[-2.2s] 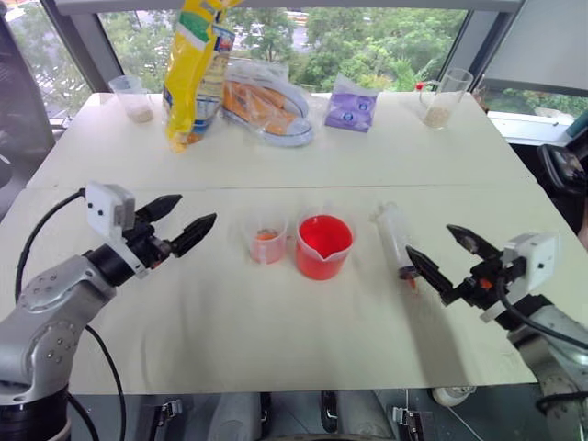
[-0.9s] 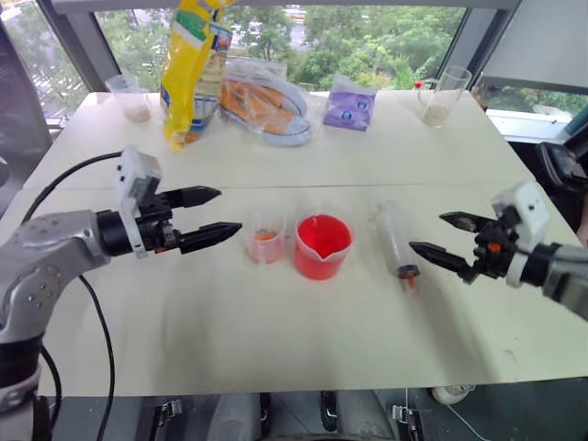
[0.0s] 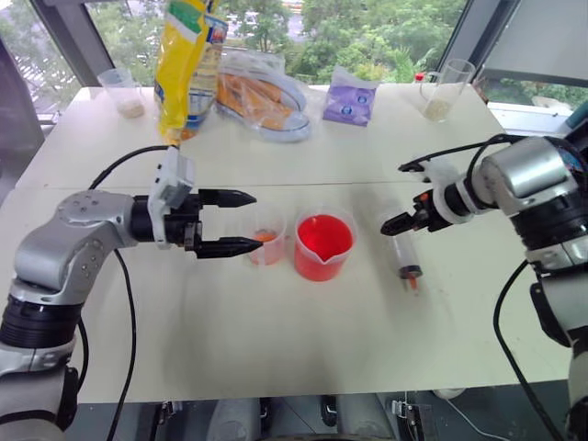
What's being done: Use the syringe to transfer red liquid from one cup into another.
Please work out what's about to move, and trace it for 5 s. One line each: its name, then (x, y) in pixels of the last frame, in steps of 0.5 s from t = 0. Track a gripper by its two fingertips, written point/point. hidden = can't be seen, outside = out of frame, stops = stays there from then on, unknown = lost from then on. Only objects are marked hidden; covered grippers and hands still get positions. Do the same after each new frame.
clear plastic syringe: (400, 243) (403, 244) (400, 206) (374, 149) (332, 144) (314, 186) (313, 191) (312, 195) (317, 190) (320, 188) (322, 188)
left gripper: (257, 200)/(264, 243) (256, 194)/(265, 237) (252, 178)/(263, 222) (249, 155)/(260, 199) (260, 135)/(271, 179) (285, 125)/(294, 166) (306, 131)/(314, 173) (313, 148)/(318, 163) (321, 143)/(325, 150) (325, 138)/(329, 145) (327, 135)/(331, 141)
right gripper: (380, 232)/(395, 219) (380, 237)/(396, 224) (378, 203)/(394, 190) (352, 153)/(373, 135) (310, 154)/(336, 132) (294, 194)/(316, 174) (293, 200)/(315, 181) (294, 204)/(315, 185) (298, 198)/(320, 179) (301, 197)/(323, 178) (303, 198)/(325, 179)

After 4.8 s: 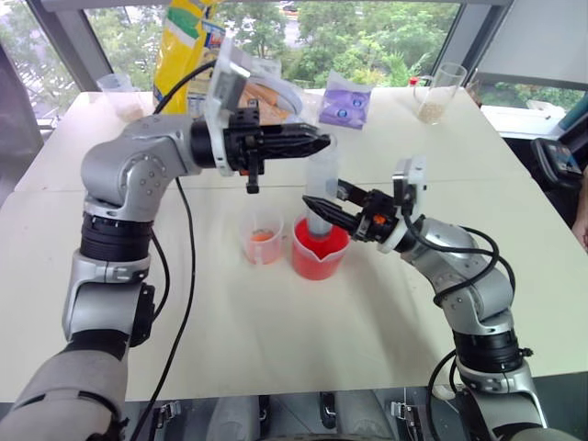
clear plastic syringe: (322, 188) (322, 187) (318, 175) (320, 168) (277, 121) (268, 140) (259, 159) (253, 177) (256, 172) (259, 167) (254, 159)
left gripper: (327, 136)/(331, 142) (328, 133)/(332, 140) (324, 109)/(333, 138) (274, 114)/(287, 150) (230, 81)/(247, 119) (238, 89)/(250, 116) (246, 97)/(254, 113) (253, 108)/(256, 115) (252, 112)/(259, 125) (250, 116)/(262, 136) (237, 128)/(261, 166)
right gripper: (302, 198)/(324, 178) (303, 199)/(325, 181) (299, 195)/(321, 175) (300, 186)/(322, 165) (254, 140)/(280, 117) (247, 157)/(271, 135) (239, 174)/(262, 153) (233, 190)/(254, 171) (236, 182)/(258, 163) (240, 174)/(261, 155) (236, 167)/(258, 147)

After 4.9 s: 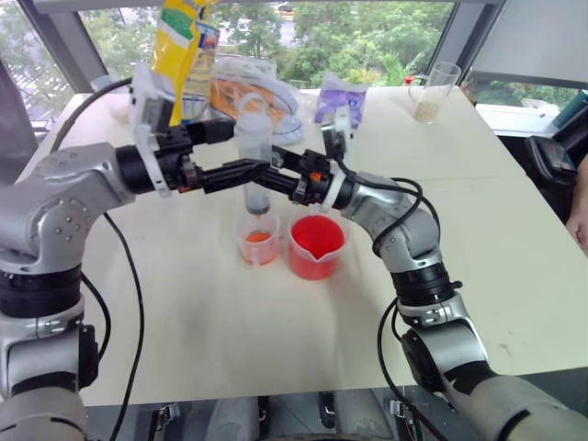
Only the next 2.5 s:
clear plastic syringe: (254, 158) (267, 141) (323, 70) (354, 138) (385, 205) (401, 233)
left gripper: (245, 125)/(269, 164) (215, 143)/(239, 178) (230, 164)/(250, 200) (240, 175)/(259, 214) (250, 186)/(267, 229) (254, 193)/(270, 236)
right gripper: (236, 166)/(258, 146) (248, 145)/(271, 126) (300, 67)/(328, 50) (331, 133)/(353, 119) (362, 199)/(379, 188) (381, 220)/(394, 209)

